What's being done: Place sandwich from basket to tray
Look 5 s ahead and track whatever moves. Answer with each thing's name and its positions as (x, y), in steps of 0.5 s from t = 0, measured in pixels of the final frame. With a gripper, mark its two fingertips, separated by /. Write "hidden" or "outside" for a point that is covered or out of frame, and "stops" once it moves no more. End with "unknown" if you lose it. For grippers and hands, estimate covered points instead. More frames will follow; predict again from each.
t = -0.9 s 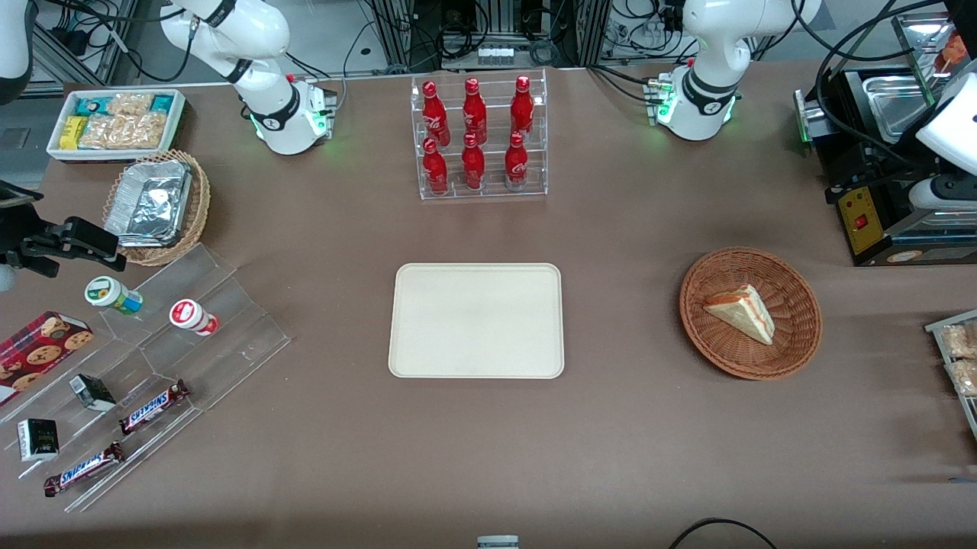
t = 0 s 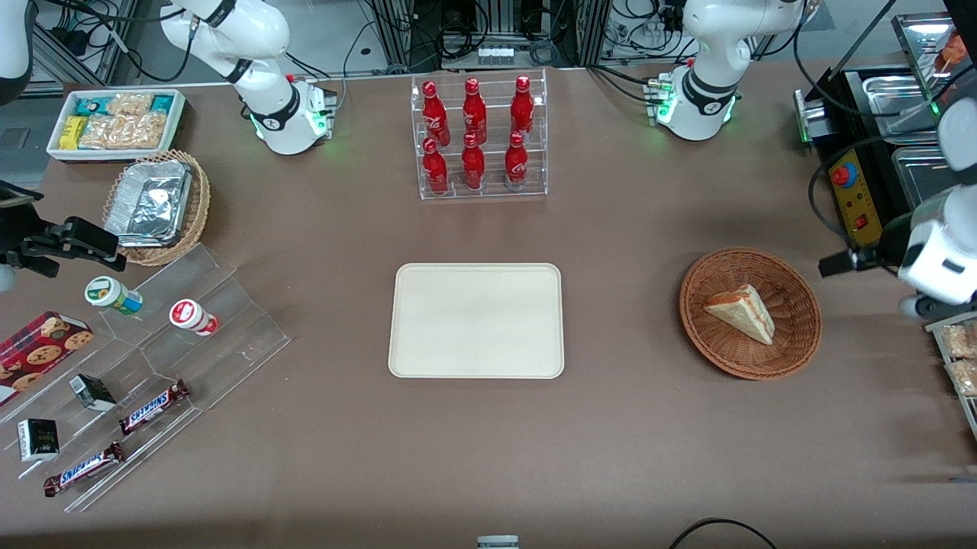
triangular sandwich: (742, 313) (742, 313) (742, 313) (742, 313) (742, 313) (742, 313) (742, 313) (707, 310) (624, 313) (559, 318) (543, 316)
right gripper: (820, 261)/(823, 274) (801, 289)/(808, 301) (782, 317)/(792, 328) (766, 314)/(777, 324) (752, 311)/(763, 320) (747, 310)/(759, 320) (742, 310)/(755, 319) (698, 304)/(716, 310) (611, 303)/(632, 304) (547, 307)/(568, 306) (531, 307)/(553, 307)

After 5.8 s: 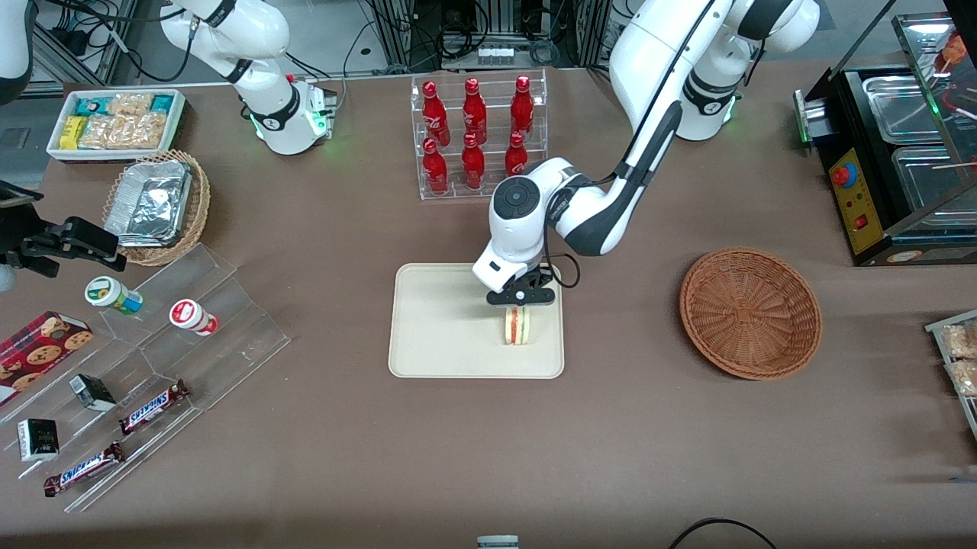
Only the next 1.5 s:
right gripper: (507, 308)/(528, 308) (537, 285)/(557, 290) (568, 261)/(585, 271) (663, 213)/(677, 227)

